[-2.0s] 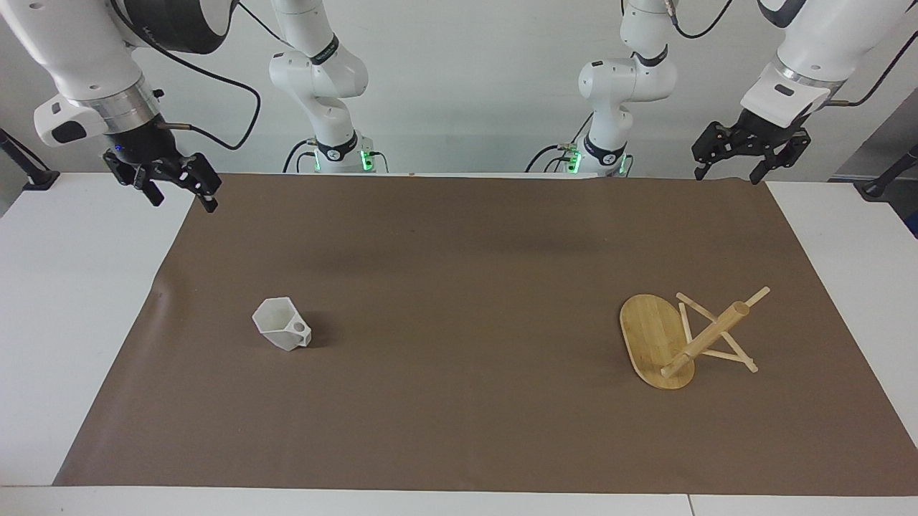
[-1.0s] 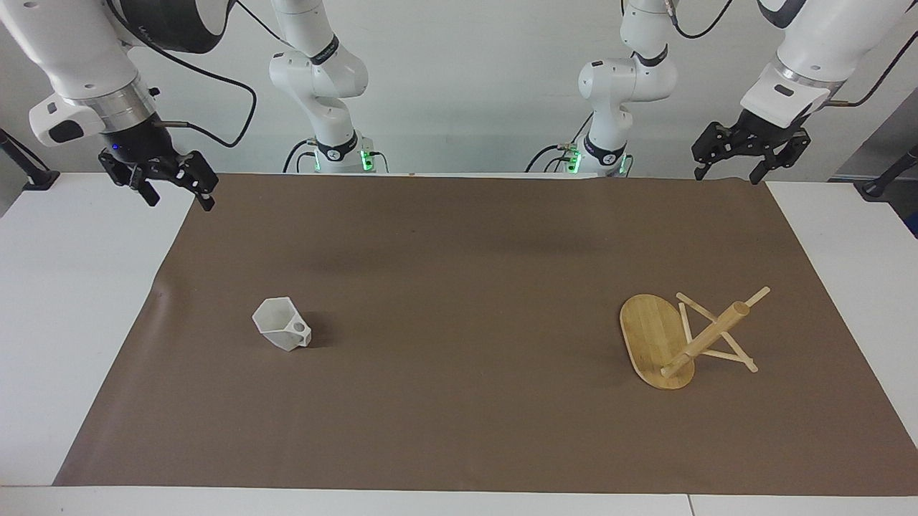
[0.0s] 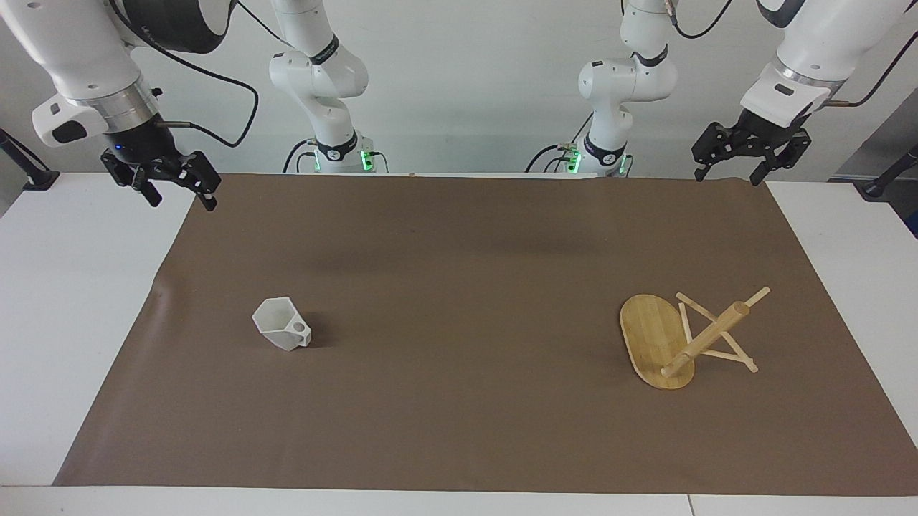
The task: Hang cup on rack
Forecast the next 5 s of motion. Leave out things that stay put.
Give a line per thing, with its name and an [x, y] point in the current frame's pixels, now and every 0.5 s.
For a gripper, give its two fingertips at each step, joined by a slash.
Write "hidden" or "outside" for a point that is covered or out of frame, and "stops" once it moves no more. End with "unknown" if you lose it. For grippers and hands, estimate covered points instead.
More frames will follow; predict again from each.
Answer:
white hexagonal cup: [283, 324] [283, 324] [283, 324] [283, 324] [283, 324] [283, 324] [283, 324] [282, 325] [279, 330] [283, 334] [309, 329]
robot's right gripper: [159, 203]/[210, 207] [161, 206]/[213, 209] [158, 223]/[212, 224] [183, 260]/[233, 261] [211, 297]/[256, 298] [223, 314]/[266, 316] [232, 319]/[272, 323] [244, 323]/[272, 329] [259, 328]/[262, 328] [258, 328]/[261, 329] [284, 324]/[288, 324]

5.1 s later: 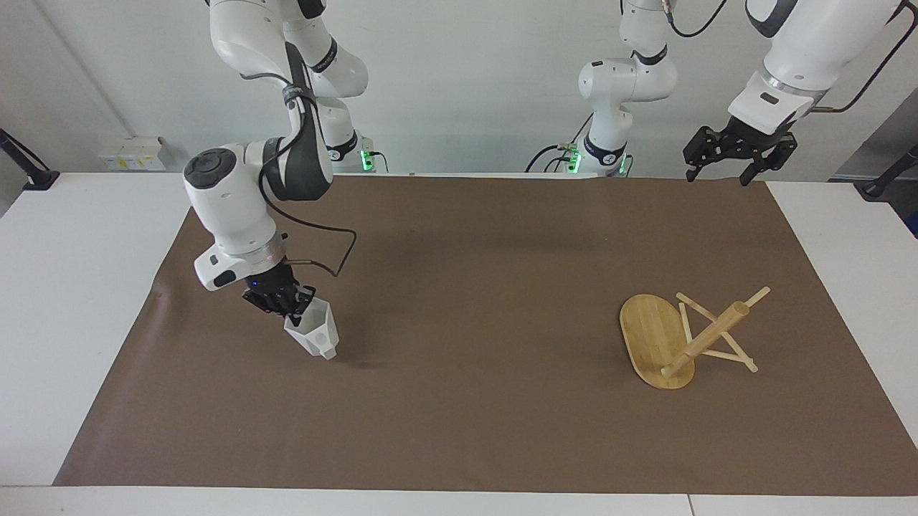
white hexagonal cup: [313, 328] [390, 311] [456, 271] [532, 210] [564, 167] [565, 148] [567, 147] [574, 146] stops
robot's left gripper: [693, 178]/[743, 181] [691, 178]/[741, 181] [670, 181]/[712, 179] [644, 204]/[665, 186] [643, 218]/[641, 182] [629, 207]/[624, 166] [617, 178]/[612, 139] [595, 178]/[588, 140] [599, 178]/[588, 139] [602, 181]/[589, 143] [607, 186]/[591, 149]
robot's right gripper: [292, 323]/[296, 323] [367, 311]/[371, 310] [433, 282]/[437, 280] [510, 232]/[513, 228] [543, 193]/[544, 189] [546, 176]/[547, 172] [548, 176]/[550, 172] stops

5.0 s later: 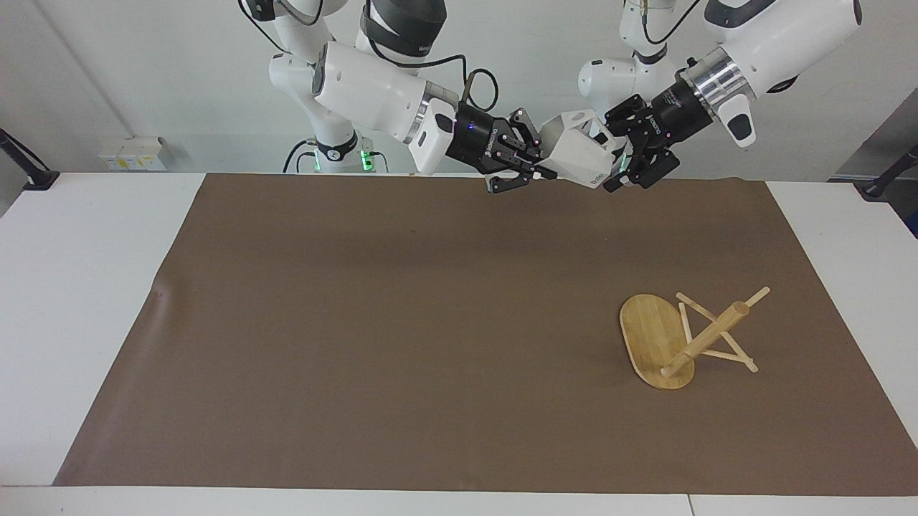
white hexagonal cup: [577, 149] [578, 149] [578, 149] [578, 148] [581, 149] [589, 154] [608, 182] [632, 226] [638, 269] [637, 298] [646, 314]
robot's left gripper: [607, 186]/[591, 149] [598, 187]/[583, 150] [591, 186]/[577, 150] [591, 185]/[580, 158] [592, 184]/[580, 158] [608, 189]/[594, 161] [632, 217]/[608, 190] [657, 248]/[626, 223] [654, 279]/[623, 257] [650, 303]/[619, 284] [657, 316]/[626, 300]
robot's right gripper: [555, 177]/[556, 172] [556, 177]/[557, 172] [556, 177]/[558, 172] [557, 176]/[558, 171] [557, 175]/[559, 171] [548, 189]/[565, 144] [538, 198]/[559, 145] [472, 244]/[506, 199] [372, 288]/[418, 253] [295, 294]/[347, 271] [242, 278]/[294, 263]

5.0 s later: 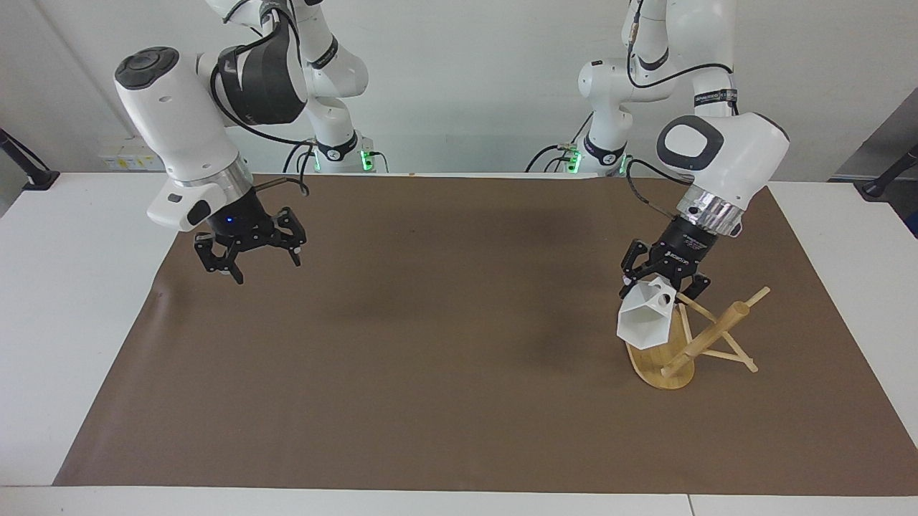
white hexagonal cup: [645, 314] [657, 317] [666, 319] [675, 323] [679, 325] stops
robot's left gripper: [657, 316]/[626, 300] [666, 319]/[635, 304] [673, 321]/[642, 306] [679, 323]/[649, 310] [681, 323]/[652, 312] [681, 323]/[652, 312] [681, 323]/[652, 312] [681, 323]/[652, 312] [680, 323]/[651, 312] [681, 323]/[650, 311] [685, 321]/[645, 305]
robot's right gripper: [242, 279]/[295, 263] [233, 256]/[285, 245] [217, 238]/[268, 235] [176, 229]/[227, 231] [157, 203]/[210, 205] [150, 197]/[204, 200] stops

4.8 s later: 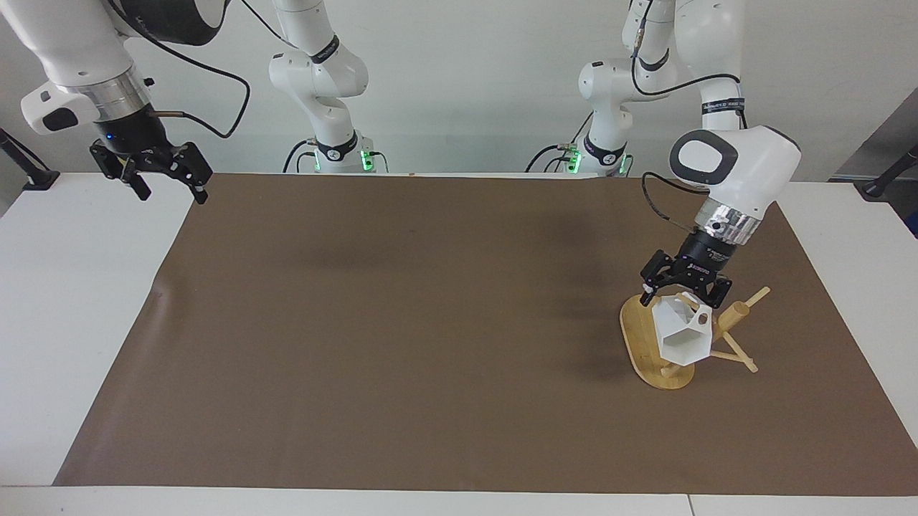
robot's left gripper: [687, 321]/[647, 306] [683, 319]/[642, 301] [691, 298]/[649, 277] [705, 277]/[660, 250] [691, 270]/[666, 236] [688, 250]/[694, 224] [687, 229]/[718, 218] [705, 213]/[752, 211] [724, 195]/[774, 196] [719, 175]/[769, 177] [720, 174]/[771, 175]

